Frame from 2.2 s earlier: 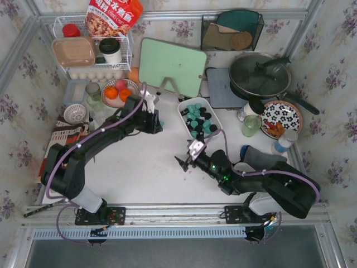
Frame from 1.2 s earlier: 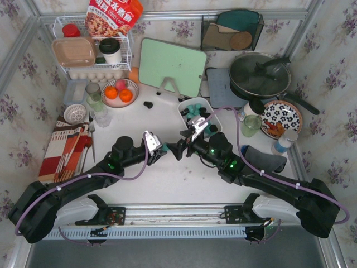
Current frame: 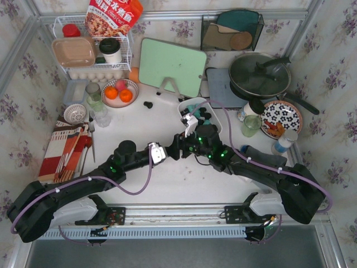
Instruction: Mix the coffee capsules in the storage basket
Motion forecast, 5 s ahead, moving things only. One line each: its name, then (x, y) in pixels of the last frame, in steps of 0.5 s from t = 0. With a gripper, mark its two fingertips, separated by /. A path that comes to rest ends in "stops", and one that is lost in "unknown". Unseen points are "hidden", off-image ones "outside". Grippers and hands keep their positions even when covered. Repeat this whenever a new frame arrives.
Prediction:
robot's left gripper: (170, 149)/(172, 154) (164, 138)/(173, 157) (152, 131)/(166, 147) (142, 128)/(159, 140) (132, 126)/(151, 132) (131, 119)/(150, 121) (138, 106)/(152, 107) (141, 98)/(154, 102) (144, 102)/(154, 105) (147, 104)/(155, 106) (147, 112)/(153, 114)
robot's right gripper: (164, 151)/(172, 146) (172, 141)/(178, 138) (201, 116)/(208, 116) (200, 117)/(207, 117) (201, 115)/(213, 114) (208, 125)/(218, 123) (207, 124)/(217, 122) (205, 124)/(215, 122) (204, 124)/(214, 122) stops

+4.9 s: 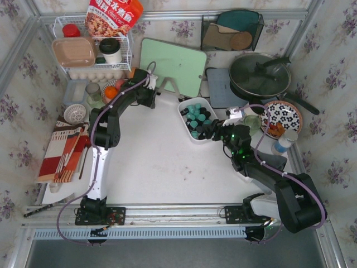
black coffee capsule: hidden (159, 127) (167, 138) (174, 147) (174, 147) (176, 147) (193, 143) hidden hidden hidden (201, 126)
robot's left gripper: (149, 105)/(153, 107) (152, 117)/(158, 120) (163, 138)/(168, 145) (172, 144)/(174, 152) (174, 144)/(176, 153) (175, 143)/(178, 153) (162, 128)/(173, 146) (115, 141)/(136, 142) (114, 143)/(134, 142) stops
robot's right gripper: (203, 124)/(213, 123) (201, 124)/(211, 122) (187, 132)/(195, 129) (170, 145)/(178, 142) (169, 147)/(176, 144) (171, 147)/(173, 146) (184, 141)/(188, 140) (204, 130)/(209, 129) (197, 123)/(201, 121) (202, 131)/(207, 130) (198, 125)/(207, 124)

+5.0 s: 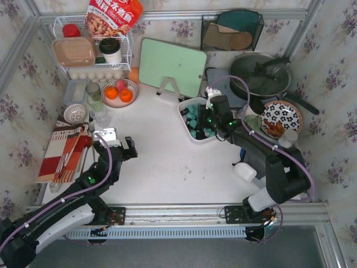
robot's left gripper: (113, 143)/(133, 141) (112, 144)/(132, 142) (112, 145)/(133, 142) (113, 145)/(133, 143) (113, 145)/(133, 143) (113, 145)/(133, 143) (112, 144)/(133, 142) (89, 145)/(108, 142) (96, 139)/(113, 138) (97, 131)/(115, 130) (100, 133)/(118, 132)
robot's right gripper: (197, 121)/(207, 119) (207, 114)/(227, 112) (223, 127)/(244, 128) (229, 133)/(249, 133) (229, 138)/(248, 136) (229, 123)/(248, 122) (230, 124)/(249, 124) stops

